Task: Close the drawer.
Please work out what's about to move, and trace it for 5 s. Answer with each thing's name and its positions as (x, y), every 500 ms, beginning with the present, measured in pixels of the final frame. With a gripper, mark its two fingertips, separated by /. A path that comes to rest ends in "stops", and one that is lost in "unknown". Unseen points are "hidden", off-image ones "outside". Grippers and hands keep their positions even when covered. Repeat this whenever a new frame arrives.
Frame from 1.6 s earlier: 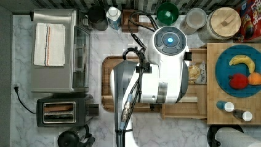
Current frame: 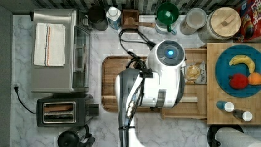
wooden drawer with black handle: (185, 83) (185, 83) (185, 83) (185, 83) (185, 83) (185, 83) (185, 83) (188, 83) (190, 83) (198, 83) (210, 83)
bag of potato chips: (189, 74) (189, 74) (189, 74) (189, 74) (189, 74) (189, 74) (189, 74) (192, 75) (195, 75) (202, 75) (208, 75)
cream-coloured rectangular stick: (186, 99) (186, 99) (186, 99) (186, 99) (186, 99) (186, 99) (186, 99) (189, 99) (192, 99) (199, 99) (206, 99)
gripper: (160, 77)/(142, 69) (145, 78)/(130, 76) (129, 77)/(124, 77) (131, 74)/(127, 74) (134, 78)/(131, 79) (135, 84)/(132, 84) (141, 80)/(138, 80) (151, 79)/(148, 79) (157, 78)/(154, 79) (164, 79)/(161, 80) (178, 81)/(175, 81)

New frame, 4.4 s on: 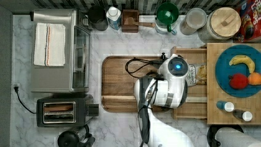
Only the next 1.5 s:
wooden drawer with black handle: (196, 83) (207, 83) (219, 83) (226, 83)
bag of potato chips: (200, 75) (208, 75) hidden hidden
cream-coloured rectangular stick: (197, 99) (206, 99) hidden hidden
gripper: (163, 79)/(159, 80) (175, 80)/(171, 81) (192, 82)/(189, 82) (196, 81)/(193, 82)

